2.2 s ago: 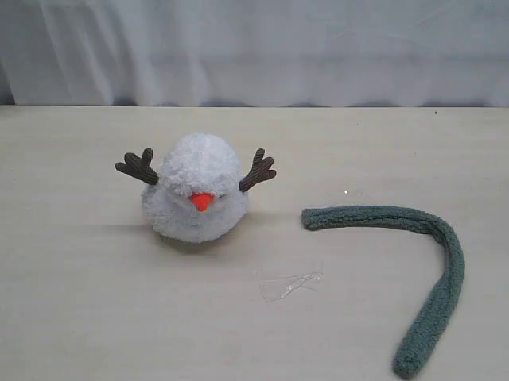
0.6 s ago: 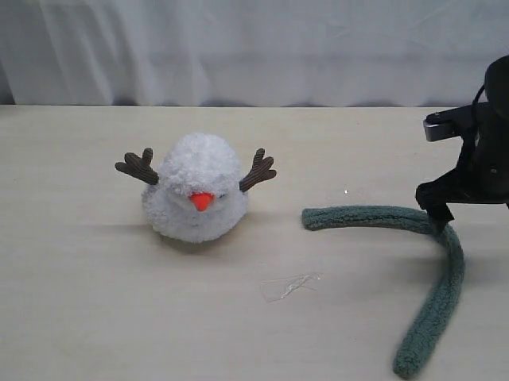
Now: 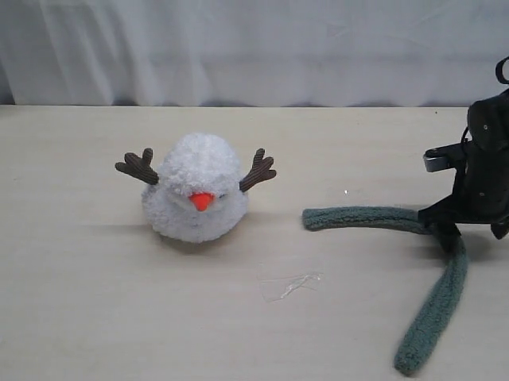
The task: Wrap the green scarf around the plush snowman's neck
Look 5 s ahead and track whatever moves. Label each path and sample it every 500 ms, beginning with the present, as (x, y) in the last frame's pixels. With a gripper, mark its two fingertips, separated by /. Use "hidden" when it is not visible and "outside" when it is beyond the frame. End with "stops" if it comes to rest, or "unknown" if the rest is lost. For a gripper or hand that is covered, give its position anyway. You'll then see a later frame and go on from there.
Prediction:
green fuzzy scarf: (411, 268) (411, 268) (397, 245) (366, 211) (267, 137) (189, 163) (189, 187) (189, 171) (193, 176) (193, 184) (193, 197)
robot's right gripper: (445, 247)/(495, 236) (417, 243)/(448, 236) (432, 236)/(435, 235) (385, 148)/(388, 146) (279, 71)/(282, 68) (176, 88)/(179, 84) (173, 119)/(175, 115) (173, 106)/(173, 102) (229, 100)/(230, 96) (232, 133)/(233, 130) (229, 156)/(238, 115)

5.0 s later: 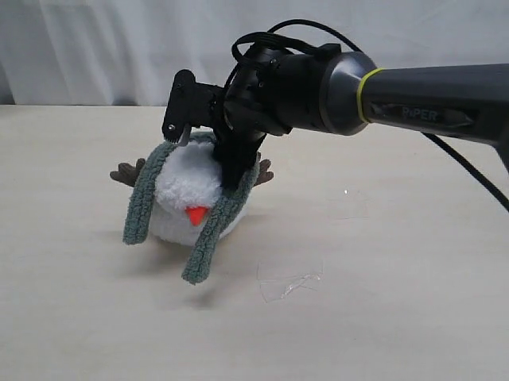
robot's left gripper: outside outside outside outside outside outside outside outside outside outside (155, 113)/(155, 113)
robot's right gripper: (229, 156)/(238, 115) (242, 157)/(265, 105) (235, 142)/(263, 92) (237, 147)/(264, 117) (227, 150)/(263, 117) (231, 148)/(267, 115) (241, 71)/(261, 55) (236, 29)/(239, 27) (288, 35)/(291, 33) (278, 67)/(287, 64) (210, 133)/(213, 132)

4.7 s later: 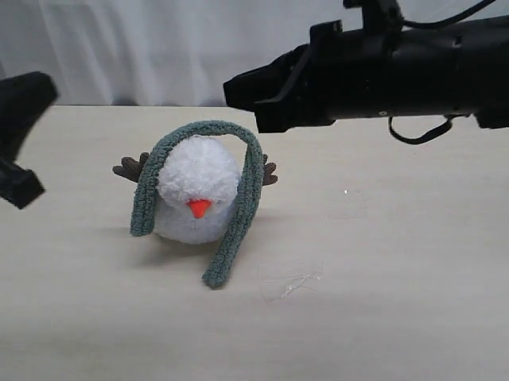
green fuzzy scarf: (201, 192) (201, 192) (201, 192) (200, 197) (199, 200) (200, 201) stops
robot's left gripper: (65, 87)/(65, 87) (174, 133)/(174, 133) (178, 139)/(178, 139) (170, 152)/(170, 152) (154, 171)/(154, 171) (133, 149)/(154, 173) (141, 204)/(160, 225) (141, 221)/(161, 239) (121, 236)/(144, 254) (151, 220)/(172, 235) (158, 240)/(165, 243)
robot's right gripper: (224, 98)/(231, 94) (201, 134)/(203, 134) (198, 155)/(200, 154) (199, 156)/(201, 155) (200, 156)/(202, 155) (203, 160)/(205, 159) stops

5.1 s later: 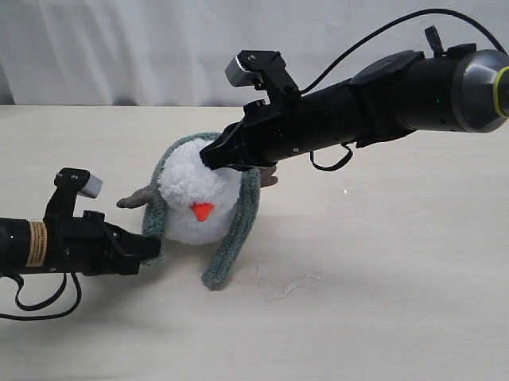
green fuzzy scarf: (201, 205) (200, 221) (202, 221) (204, 220) (205, 220) (205, 220) (203, 219) (201, 218) (199, 217) (195, 213) (193, 211)
robot's left gripper: (162, 251)/(163, 252) (168, 279)/(169, 279) (173, 273)/(173, 273) (188, 289)/(188, 289) (189, 274)/(189, 275) (189, 271)/(189, 272) (190, 269)/(191, 270) (192, 267)/(192, 267) (192, 265)/(192, 265) (197, 257)/(206, 264) (193, 251)/(212, 268)
robot's right gripper: (204, 160)/(206, 159) (204, 160)/(206, 159) (203, 160)/(206, 160) (197, 163)/(211, 158) (191, 145)/(222, 132) (245, 197)/(279, 183) (230, 242)/(262, 232) (215, 256)/(239, 249) (199, 255)/(201, 255) (180, 237)/(183, 237) (178, 236)/(193, 234)

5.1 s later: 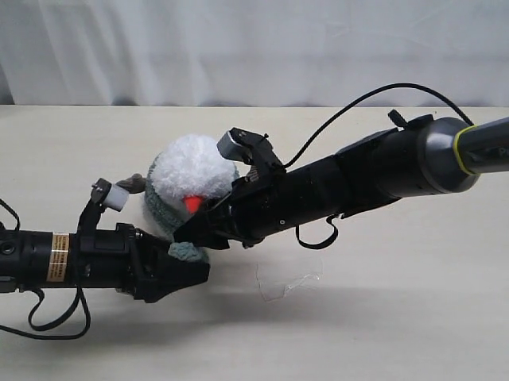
green fuzzy scarf: (193, 210) (194, 212) (196, 214) (196, 214) (195, 216) (193, 218) (192, 217) (197, 223) stops
robot's left gripper: (194, 257)/(212, 275) (203, 261)/(216, 285) (202, 261)/(215, 283) (206, 265)/(212, 277) (208, 274)/(214, 287) (208, 274)/(211, 278) (197, 259)/(202, 264) (189, 262)/(204, 291) (138, 229)/(138, 229) (156, 202)/(156, 202) (137, 138)/(137, 138)
robot's right gripper: (175, 239)/(200, 235) (173, 239)/(207, 234) (188, 266)/(221, 255) (182, 256)/(215, 246) (186, 272)/(216, 258) (192, 267)/(219, 254) (197, 288)/(229, 265) (202, 296)/(233, 272) (269, 216)/(271, 214) (234, 140)/(236, 139) (184, 140)/(187, 139)

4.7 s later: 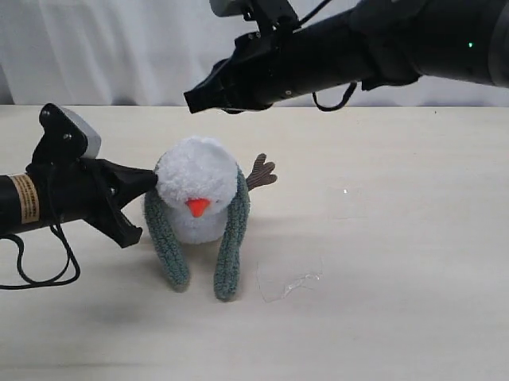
robot's left gripper: (158, 180)/(158, 180) (122, 112)/(122, 112) (160, 123)/(160, 123) (183, 154)/(183, 154) (184, 160)/(184, 160) (163, 128)/(163, 128) (165, 130)/(165, 130) (165, 133)/(165, 133) (165, 133)/(165, 133) (165, 133)/(165, 133) (146, 98)/(146, 98)
robot's right gripper: (192, 98)/(194, 98) (188, 151)/(190, 150) (188, 154)/(190, 153) (188, 154)/(190, 153) (188, 154)/(190, 153) (188, 137)/(190, 136) (232, 115)/(234, 115) (217, 141)/(219, 141) (219, 160)/(220, 160) (223, 153)/(224, 153) (238, 63)/(241, 63)

